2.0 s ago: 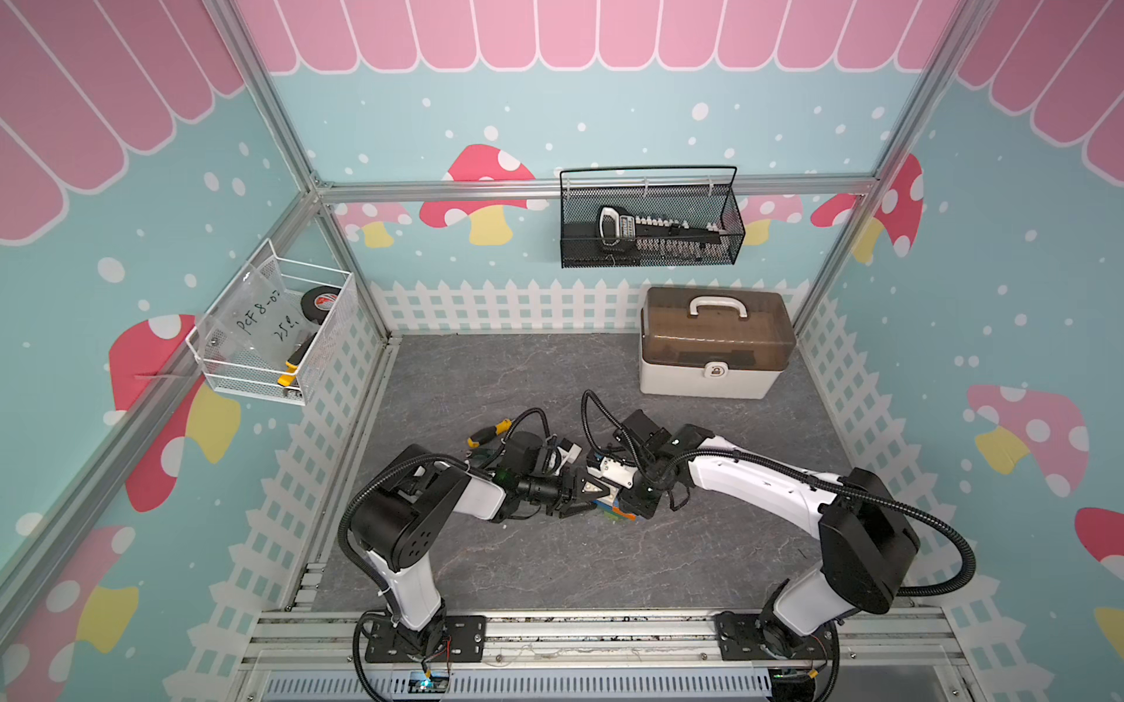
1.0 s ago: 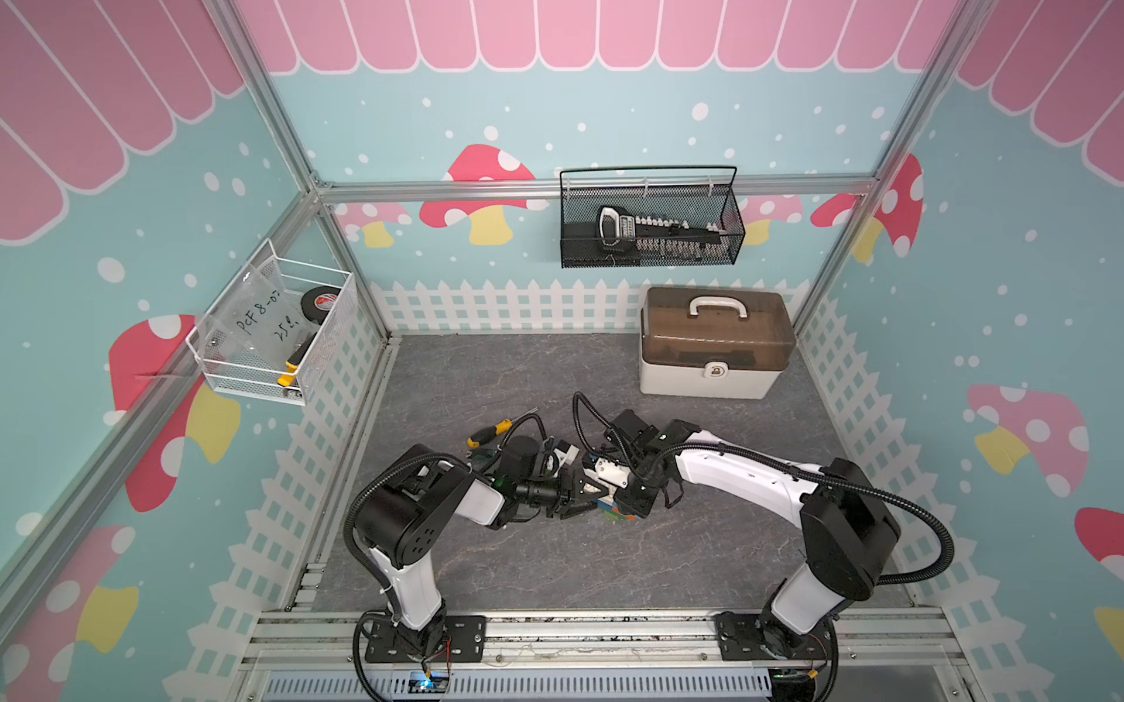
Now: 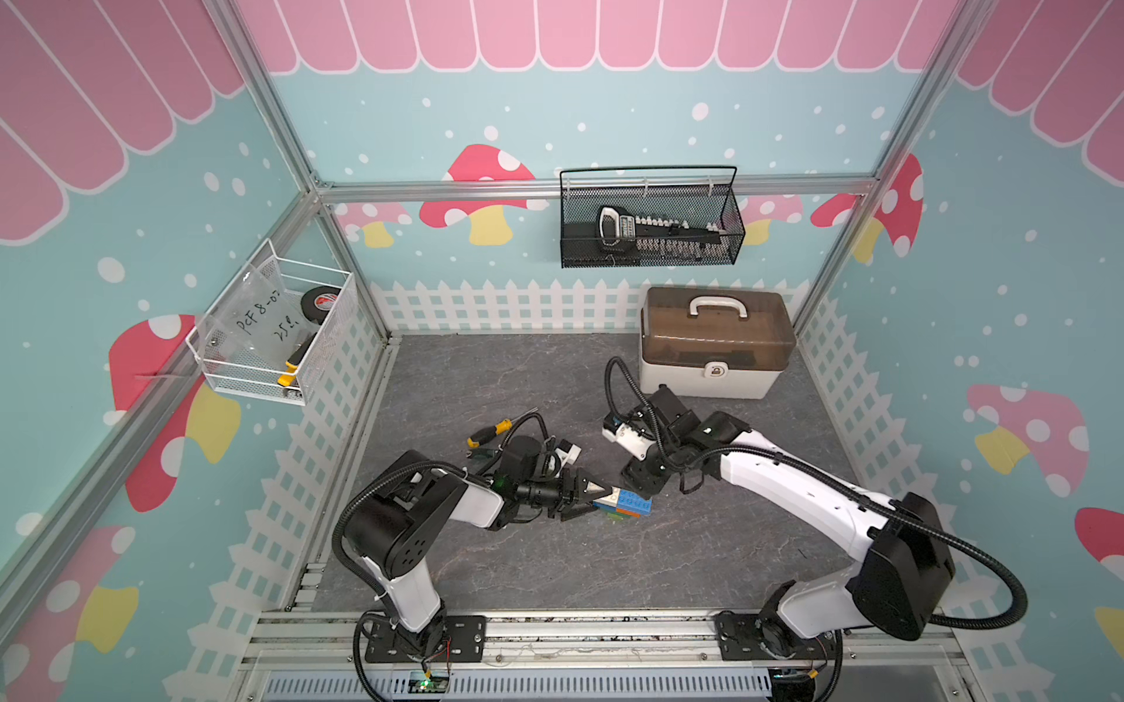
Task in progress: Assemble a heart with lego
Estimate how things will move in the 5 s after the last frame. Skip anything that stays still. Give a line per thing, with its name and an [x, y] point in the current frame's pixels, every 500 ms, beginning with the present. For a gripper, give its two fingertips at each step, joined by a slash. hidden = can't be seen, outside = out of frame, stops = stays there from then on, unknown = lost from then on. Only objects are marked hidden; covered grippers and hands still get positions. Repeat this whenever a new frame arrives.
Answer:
robot's right gripper: [623, 483]/[643, 458] [633, 468]/[655, 459] [632, 464]/[646, 460] [633, 461]/[645, 457] [642, 463]/[650, 454] [643, 504]/[645, 492] stops

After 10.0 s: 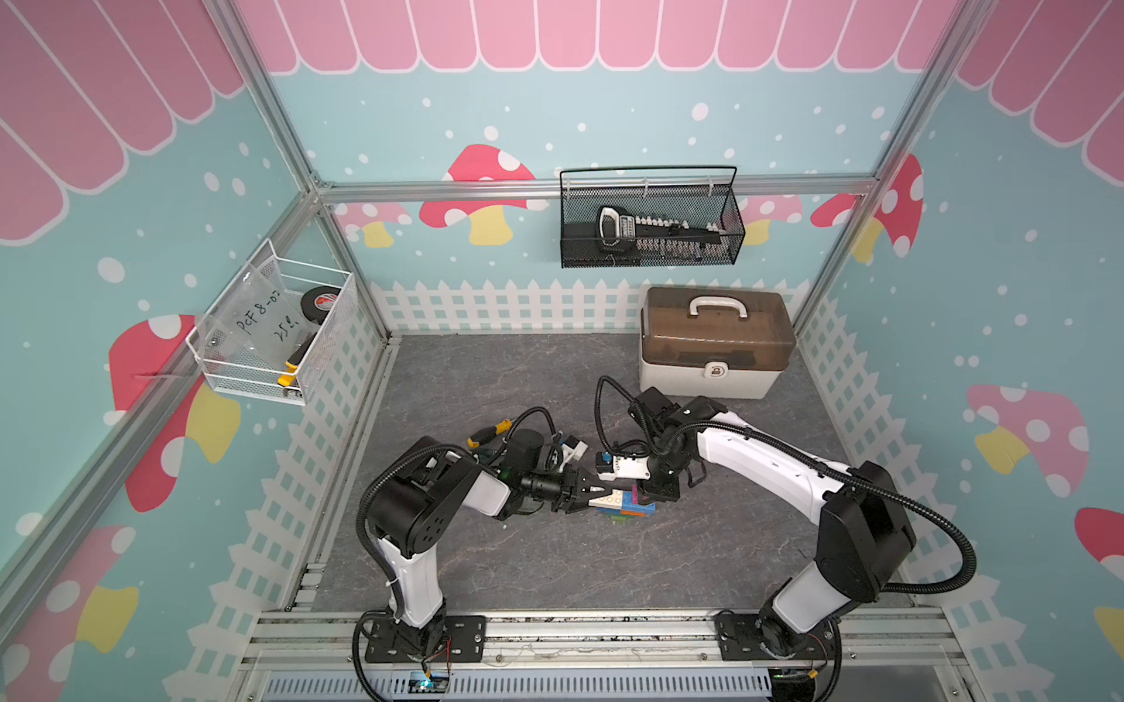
robot's left gripper: [603, 502]/[611, 494] [603, 502]/[610, 494] [603, 503]/[610, 495] [597, 505]/[608, 496] [595, 505]/[606, 496] [587, 496]/[607, 482] [530, 465]/[565, 464] [537, 468]/[563, 469] [545, 465]/[563, 466] stops
robot's right gripper: [642, 502]/[641, 489] [642, 504]/[642, 492] [641, 506]/[640, 493] [641, 509]/[640, 496] [640, 511]/[640, 490] [635, 488]/[645, 454] [660, 462]/[701, 449] [660, 474]/[700, 471] [654, 482]/[692, 480] [649, 487]/[684, 486] [645, 488]/[678, 489]

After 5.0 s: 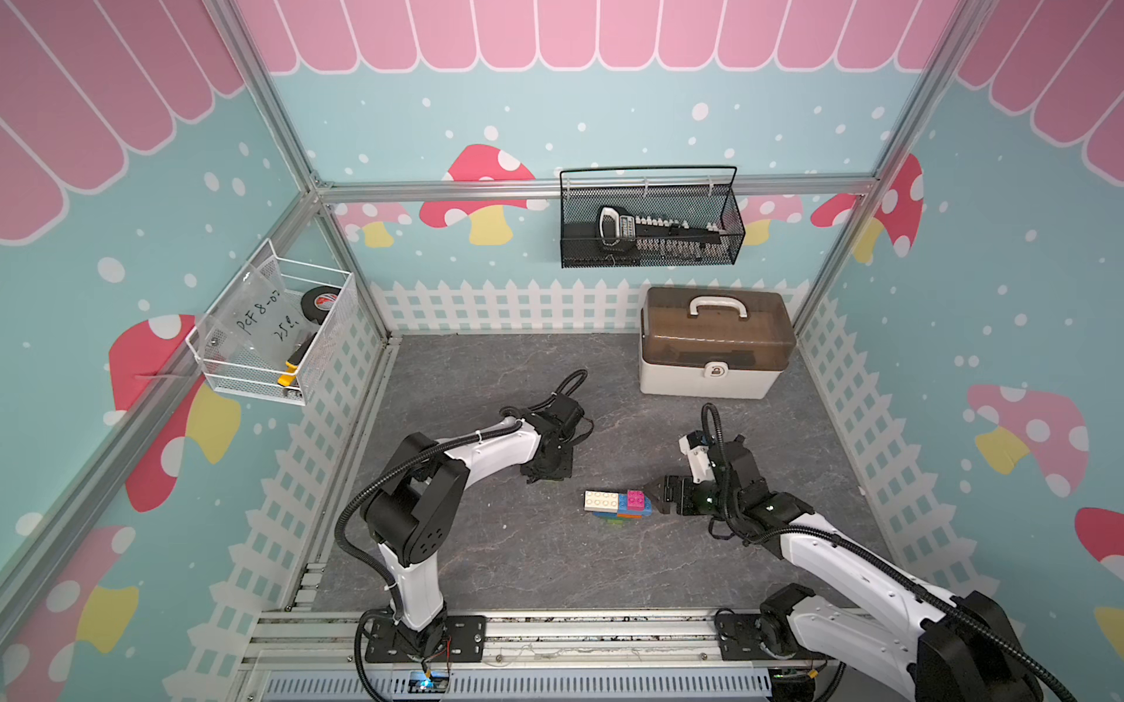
robot's left gripper: [547, 471]/[558, 472] [582, 472]/[595, 472] [594, 495]/[607, 495] [595, 494]/[608, 495] [593, 495]/[606, 496] [592, 496]/[605, 496] [593, 496]/[606, 496] [593, 495]/[606, 495] [591, 496]/[604, 496] [592, 497]/[604, 498] [587, 495]/[616, 498]
robot's right gripper: [645, 488]/[678, 489] [635, 482]/[656, 489] [632, 495]/[645, 506] stops

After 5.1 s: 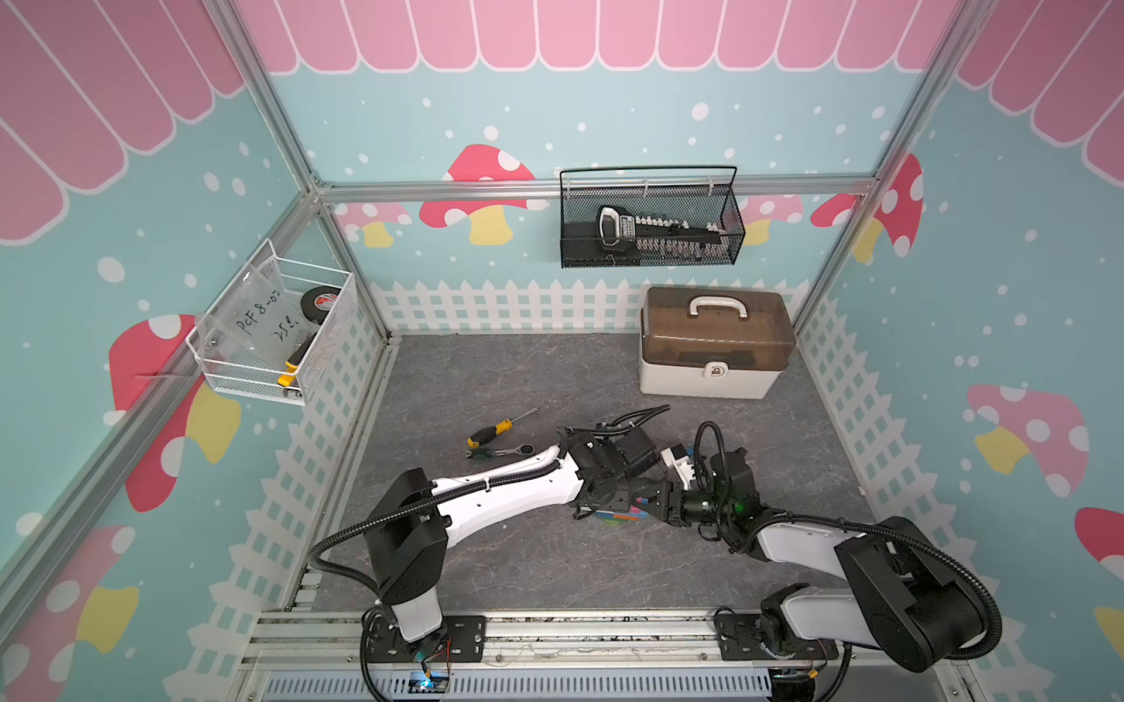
multicolored lego assembly: [615, 509] [615, 508] [615, 507] [616, 507] [616, 510] [615, 491] [618, 475] [626, 474] [631, 474] [625, 477] [612, 477]
light blue lego brick: [630, 507] [630, 506] [630, 505] [630, 505] [630, 507] [627, 480] [625, 458] [629, 457] [631, 457] [625, 460] [616, 462]
pink lego brick: [632, 504] [632, 503] [632, 501] [632, 500] [632, 502] [624, 473] [618, 450] [621, 450] [622, 452] [616, 455] [610, 453]
lime green lego brick: hidden [599, 495] [599, 494] [599, 493] [600, 495] [599, 485] [601, 476] [609, 474] [616, 472] hidden hidden
robot's left gripper: [586, 493]/[619, 496] [567, 477]/[596, 506] [579, 474]/[584, 516] [605, 484]/[603, 511] [608, 499]/[606, 514] [602, 480]/[607, 491] [605, 467]/[615, 468] [616, 476]/[624, 471] [621, 478]/[630, 471] [611, 484]/[626, 469] [573, 484]/[600, 462]
robot's right gripper: [629, 499]/[638, 505] [628, 498]/[639, 505] [633, 484]/[647, 488] [646, 485]/[665, 490] [650, 487]/[669, 492] [659, 473]/[680, 477] [665, 452]/[694, 448] [668, 455]/[699, 450] [668, 457]/[699, 452] [667, 459]/[698, 454] [645, 476]/[672, 474]

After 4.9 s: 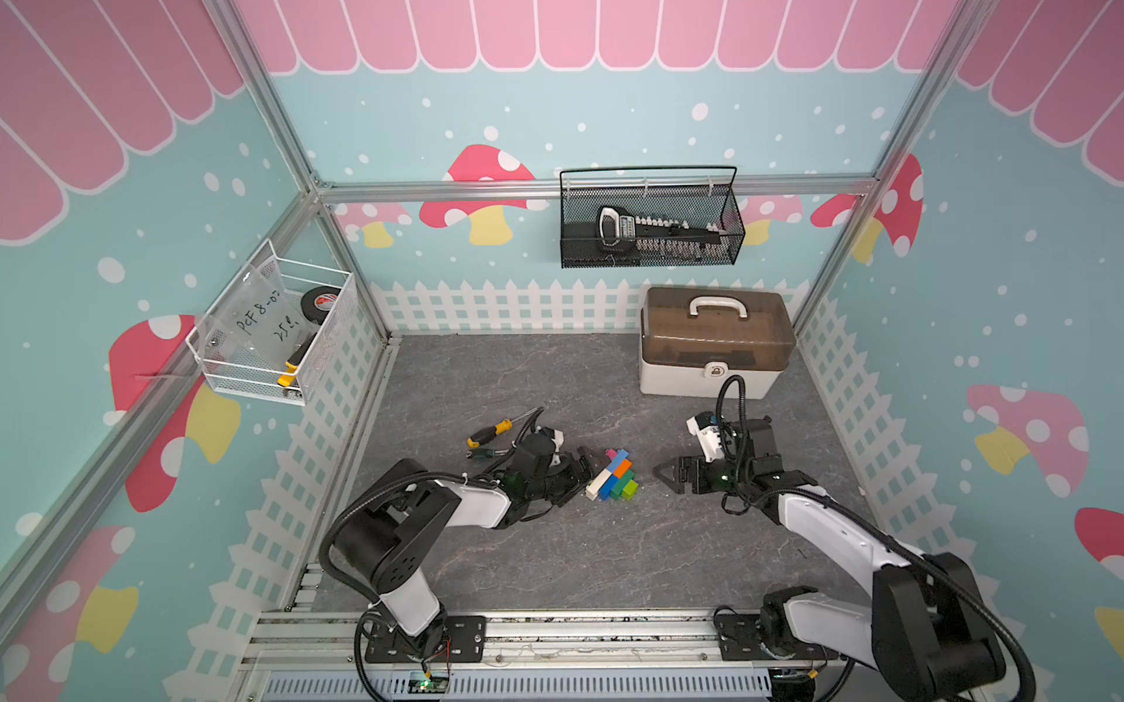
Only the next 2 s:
robot's left gripper: [584, 483]/[609, 462] [517, 475]/[552, 455] [469, 470]/[510, 453] [430, 444]/[475, 438] [430, 420]/[474, 415]
robot's right gripper: [654, 470]/[682, 468] [605, 495]/[630, 486] [589, 519]/[616, 505] [708, 436]/[752, 430] [724, 429]/[768, 427]

